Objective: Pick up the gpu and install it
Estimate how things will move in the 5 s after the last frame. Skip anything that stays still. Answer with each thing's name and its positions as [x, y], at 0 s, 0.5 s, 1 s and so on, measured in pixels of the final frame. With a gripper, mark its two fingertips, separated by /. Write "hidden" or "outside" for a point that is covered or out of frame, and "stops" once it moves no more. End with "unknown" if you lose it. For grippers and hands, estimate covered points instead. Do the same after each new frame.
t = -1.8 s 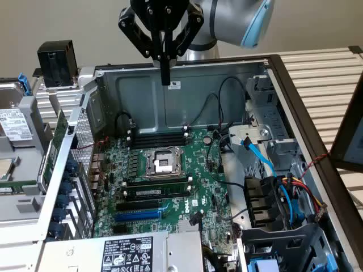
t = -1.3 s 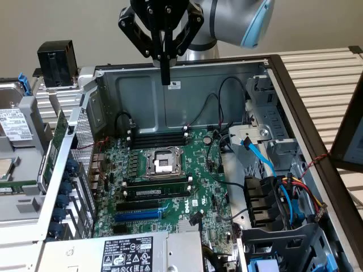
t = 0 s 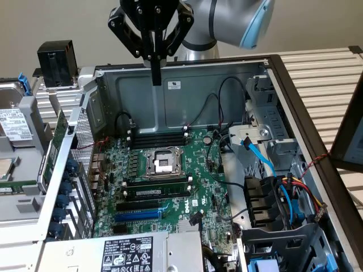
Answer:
black robot gripper: [155, 85]/[159, 85] [146, 86]/[150, 86] [135, 87]/[139, 87] [123, 88]/[128, 88] [110, 89]/[115, 89] [97, 90]/[102, 90] [84, 91]/[89, 91] [71, 92]/[76, 92] [57, 91]/[61, 91] [43, 90]/[48, 90] [31, 91]/[35, 91]

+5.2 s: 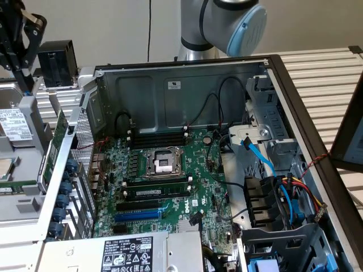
black robot gripper: [26, 92]/[30, 91] [12, 94]/[16, 93] [3, 94]/[6, 94] [0, 94]/[2, 94] [0, 94]/[2, 93] [0, 93]/[1, 91] [0, 93]/[1, 91] [0, 94]/[2, 93] [0, 95]/[4, 94] [0, 97]/[5, 95] [0, 99]/[7, 97]

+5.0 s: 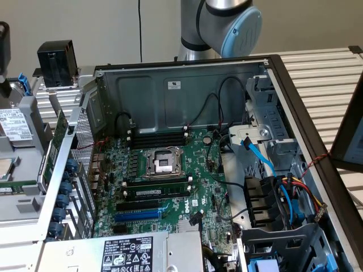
black robot gripper: [0, 99]/[7, 97] [0, 100]/[8, 99] [0, 101]/[10, 99] [0, 101]/[11, 100] [0, 101]/[12, 100] [0, 101]/[12, 100] [0, 101]/[14, 99] [0, 105]/[16, 103] [1, 109]/[17, 106] [2, 112]/[19, 110] [4, 116]/[20, 114]

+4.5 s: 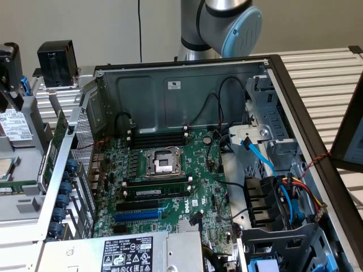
black robot gripper: [2, 112]/[19, 110] [4, 116]/[20, 114] [5, 120]/[21, 118] [7, 124]/[23, 122] [10, 127]/[25, 125] [12, 128]/[27, 126] [14, 129]/[29, 126] [17, 132]/[33, 130] [20, 137]/[37, 134] [23, 142]/[41, 139] [26, 146]/[45, 143]

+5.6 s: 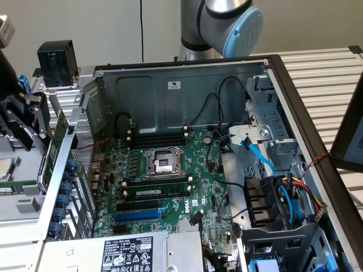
black robot gripper: [28, 150]/[47, 147] [30, 151]/[48, 148] [32, 153]/[50, 150] [34, 156]/[52, 154] [36, 160]/[54, 157] [38, 160]/[53, 158] [41, 161]/[53, 159] [42, 162]/[52, 160] stops

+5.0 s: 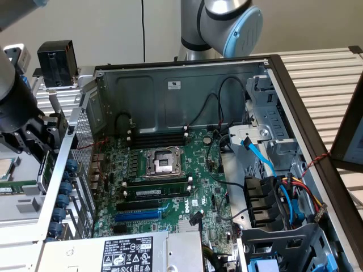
green graphics card: [53, 149] [53, 148] [53, 147] [53, 146] [53, 144] [52, 140] [50, 135] [48, 130] [44, 126] [40, 124] [36, 121]
black robot gripper: [44, 164]/[52, 163] [45, 162]/[52, 161] [45, 160]/[52, 159] [46, 159]/[52, 158] [46, 155]/[51, 155] [46, 150]/[51, 149] [42, 144]/[48, 143] [39, 138]/[44, 137] [35, 134]/[41, 134] [31, 131]/[37, 131] [28, 129]/[33, 128]

